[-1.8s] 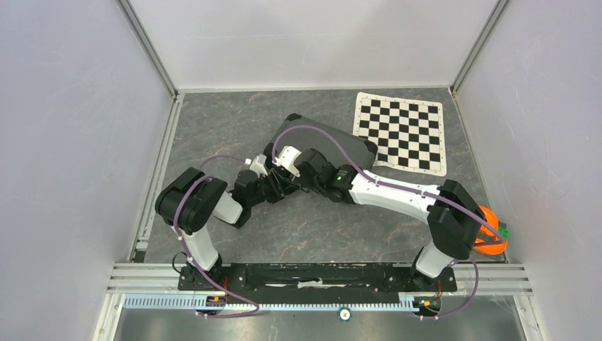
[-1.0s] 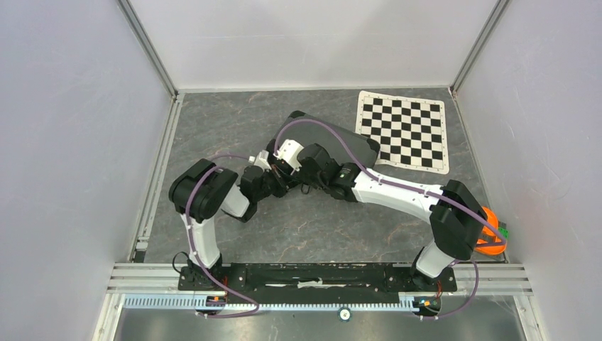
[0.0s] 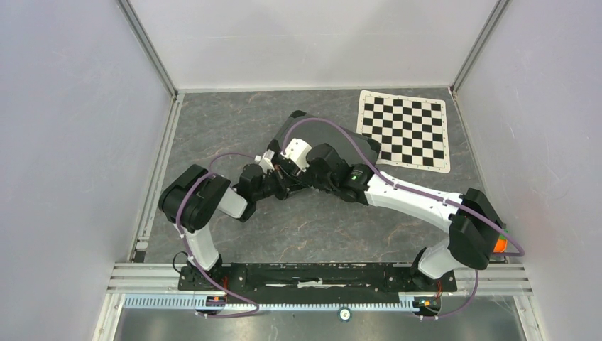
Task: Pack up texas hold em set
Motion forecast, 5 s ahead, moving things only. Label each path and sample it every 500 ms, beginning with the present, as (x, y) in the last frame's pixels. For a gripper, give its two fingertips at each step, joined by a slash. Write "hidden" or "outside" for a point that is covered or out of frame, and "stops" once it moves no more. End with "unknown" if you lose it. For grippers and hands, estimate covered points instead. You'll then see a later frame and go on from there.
left gripper: (293, 173)/(301, 186) (289, 172)/(292, 186) (289, 172)/(291, 186) (289, 172)/(291, 186) (289, 172)/(291, 185) (287, 171)/(289, 185) (283, 174)/(286, 187) (290, 177)/(295, 190) stops

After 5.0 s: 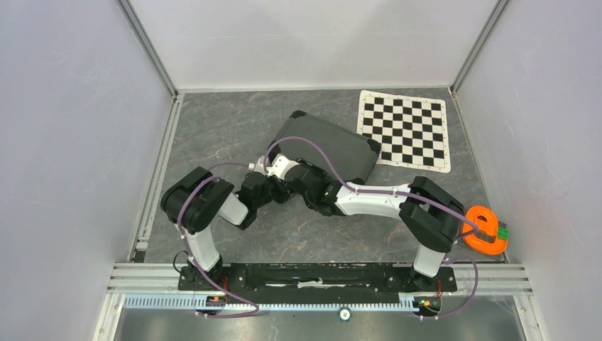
left gripper: (289, 177)/(294, 190) (286, 176)/(292, 190) (286, 177)/(292, 189) (290, 177)/(296, 189) (295, 176)/(300, 188) (301, 173)/(306, 184) (306, 172)/(309, 183) (308, 173)/(310, 184) (309, 174)/(310, 185) stops
right gripper: (273, 176)/(279, 166) (272, 176)/(279, 166) (272, 176)/(278, 166) (272, 176)/(278, 165) (279, 172)/(286, 162) (303, 166)/(310, 156) (320, 163)/(328, 154) (326, 162)/(334, 154) (332, 161)/(340, 154) stops

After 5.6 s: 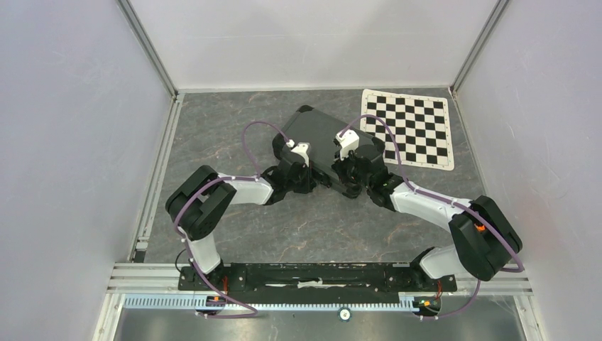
left gripper: (315, 173)/(316, 185) (313, 170)/(314, 180) (313, 170)/(314, 180) (313, 170)/(314, 180) (313, 169)/(314, 180) (311, 168)/(314, 178) (308, 168)/(313, 176) (300, 168)/(305, 177) (272, 169)/(287, 176) (243, 179)/(263, 180) (226, 176)/(252, 175)
right gripper: (334, 167)/(342, 159) (334, 167)/(342, 159) (334, 167)/(342, 159) (334, 167)/(342, 159) (334, 167)/(342, 159) (335, 166)/(343, 159) (336, 167)/(345, 159) (338, 170)/(347, 163) (356, 179)/(371, 173) (383, 177)/(406, 178) (393, 173)/(423, 177)

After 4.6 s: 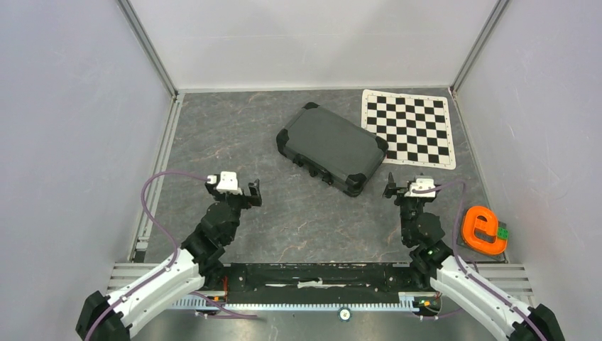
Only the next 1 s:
left gripper: (237, 182)/(258, 182) (221, 173)/(250, 172) (205, 164)/(241, 162)
right gripper: (389, 175)/(414, 178) (394, 172)/(427, 176) (399, 169)/(439, 174)

